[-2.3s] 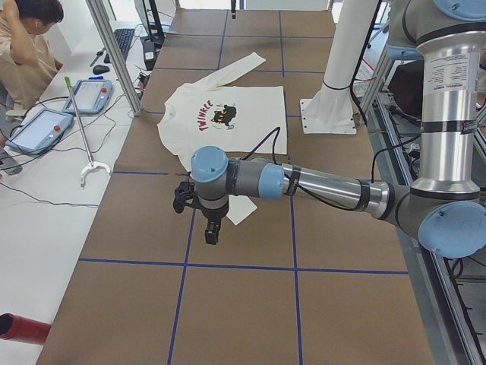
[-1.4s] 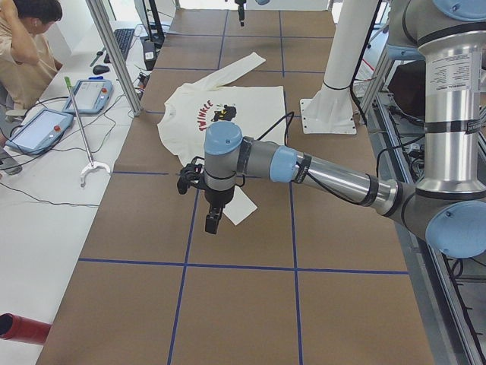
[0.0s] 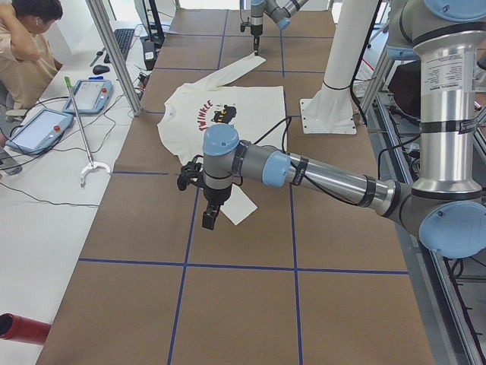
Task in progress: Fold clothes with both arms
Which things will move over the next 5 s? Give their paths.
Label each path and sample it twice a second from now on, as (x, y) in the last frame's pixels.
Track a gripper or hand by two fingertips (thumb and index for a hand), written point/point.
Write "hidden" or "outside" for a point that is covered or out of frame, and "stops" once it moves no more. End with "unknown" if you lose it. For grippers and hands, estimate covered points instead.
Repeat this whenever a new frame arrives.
person's hand: (13, 11)/(13, 5) (20, 5)/(19, 0) outside outside outside outside (17, 62)/(15, 53) (17, 65)/(17, 56) (18, 67)/(19, 59) (18, 66)/(21, 64) (18, 66)/(22, 68)
robot's left gripper: (210, 228)/(220, 205) (211, 228)/(220, 206) (209, 230)/(219, 207) (205, 232)/(216, 210) (204, 232)/(215, 210) (216, 223)/(226, 202) (232, 237)/(237, 216) (241, 230)/(244, 211) (237, 226)/(241, 210) (236, 227)/(239, 213) (237, 220)/(237, 219)
robot's right gripper: (256, 56)/(257, 55) (253, 52)/(253, 52) (238, 58)/(238, 58) (226, 92)/(226, 92) (224, 131)/(224, 131) (216, 134)/(220, 131) (215, 100)/(223, 97) (220, 77)/(227, 74) stops

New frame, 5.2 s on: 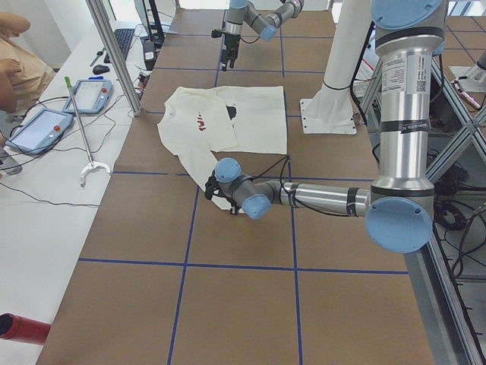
cream long-sleeve shirt: (221, 128) (221, 125) (221, 122) stops
person's hand: (18, 65)/(23, 70) (18, 65)/(23, 70) (18, 65)/(23, 70) (22, 65)/(28, 69) (26, 64)/(32, 69) (29, 66)/(35, 70) (34, 66)/(41, 69) outside outside outside outside
robot's left gripper: (238, 208)/(239, 207) (225, 138)/(225, 138) (226, 90)/(226, 89) (232, 75)/(232, 75) (232, 89)/(232, 78) (229, 113)/(230, 101) (230, 120)/(231, 108) (231, 122)/(231, 109) (230, 123)/(231, 110) (242, 128)/(240, 116) (279, 146)/(274, 136)
robot's right gripper: (224, 72)/(231, 69) (230, 55)/(235, 53) (230, 41)/(233, 38) (230, 39)/(234, 36) (232, 45)/(235, 41) (253, 75)/(257, 71) (273, 89)/(278, 85) (278, 91)/(282, 86) (280, 90)/(281, 88) (282, 87)/(282, 87) (281, 83)/(281, 83)

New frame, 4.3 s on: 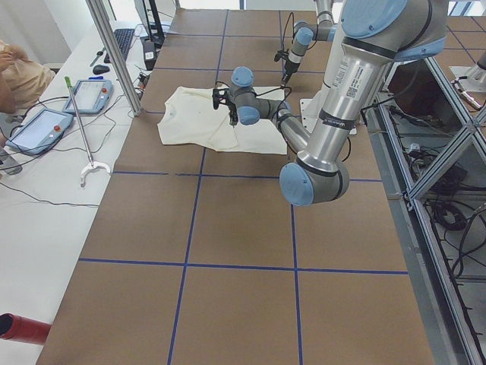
robot's left gripper: (232, 124)/(231, 111) (264, 138)/(261, 126) (286, 152)/(281, 143) (288, 155)/(283, 146) (287, 155)/(284, 149) (287, 153)/(285, 149) (286, 151)/(286, 151) (288, 146)/(288, 145) (306, 130)/(306, 129) (281, 115)/(280, 115) (232, 120)/(232, 120)
robot's right gripper: (282, 89)/(282, 89) (281, 84)/(281, 84) (280, 83)/(281, 83) (280, 83)/(280, 83) (280, 83)/(280, 83) (280, 83)/(281, 83) (281, 83)/(281, 83) (281, 82)/(281, 81) (293, 69)/(293, 69) (269, 65)/(269, 65) (225, 69)/(226, 69)

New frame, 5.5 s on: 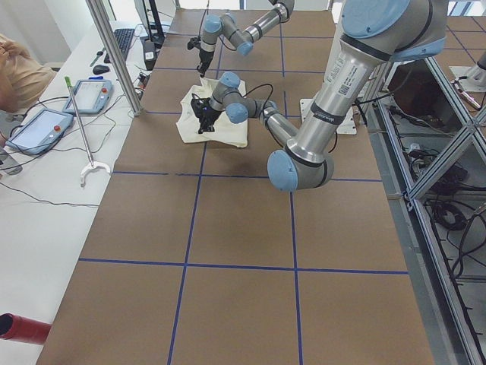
cream long-sleeve shirt: (213, 113) (212, 114) (210, 115) (210, 116) (210, 116) (210, 116) (219, 112) (239, 105) (258, 98) stops
robot's left gripper: (201, 133)/(201, 133) (189, 137)/(189, 137) (186, 143)/(185, 141) (189, 140)/(188, 132) (194, 142)/(193, 133) (195, 141)/(194, 132) (195, 142)/(194, 134) (195, 142)/(194, 133) (204, 131)/(203, 122) (247, 121)/(244, 111) (267, 127)/(263, 117)
robot's right gripper: (203, 77)/(203, 77) (198, 82)/(198, 82) (197, 84)/(197, 84) (204, 81)/(208, 78) (231, 82)/(236, 78) (236, 86)/(241, 82) (238, 85)/(239, 85) (258, 77)/(259, 76) (303, 72)/(303, 72) (281, 67)/(287, 64) (250, 63)/(258, 61)

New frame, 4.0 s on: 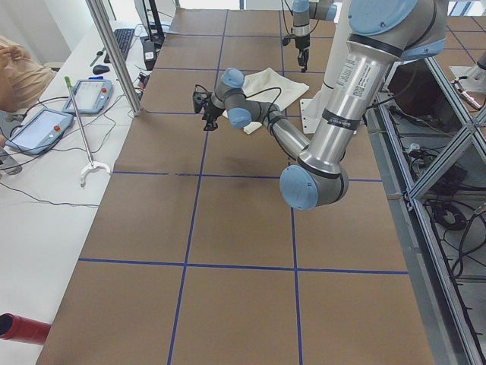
cream long-sleeve shirt: (258, 98) (258, 98) (258, 98) (256, 100) (252, 102) (247, 105) (226, 114) (218, 118) stops
robot's left gripper: (204, 131)/(203, 122) (248, 121)/(244, 111) (267, 127)/(263, 117) (260, 129)/(256, 120) (251, 131)/(249, 127) (227, 132)/(227, 131) (184, 127)/(184, 126) (184, 121)/(183, 118) (202, 121)/(199, 112) stops
robot's right gripper: (303, 72)/(303, 72) (281, 67)/(287, 64) (250, 63)/(258, 61) (248, 63)/(256, 61) (248, 63)/(256, 61) (247, 63)/(256, 61) (247, 66)/(255, 64) (244, 81)/(251, 79) (243, 98)/(248, 94) (244, 101)/(247, 97) (246, 101)/(248, 96)

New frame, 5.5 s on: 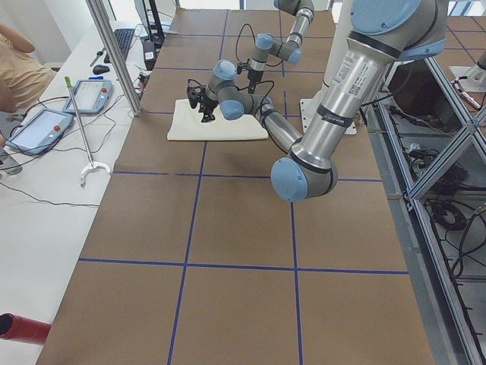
cream long-sleeve shirt: (218, 119) (218, 119) (219, 118) (219, 117) (219, 117) (219, 117) (223, 115) (230, 112) (235, 109) stops
robot's left gripper: (203, 122)/(200, 113) (203, 121)/(201, 112) (203, 121)/(201, 112) (203, 120)/(201, 111) (203, 120)/(201, 111) (203, 120)/(201, 110) (203, 119)/(201, 110) (217, 116)/(214, 107) (264, 119)/(260, 111) (283, 129)/(279, 122) (284, 132)/(280, 125)
robot's right gripper: (248, 103)/(248, 99) (248, 102)/(248, 101) (249, 98)/(249, 97) (249, 97)/(250, 92) (250, 97)/(254, 92) (256, 99)/(259, 96) (258, 98)/(259, 98) (265, 92)/(266, 92) (276, 90)/(276, 89) stops

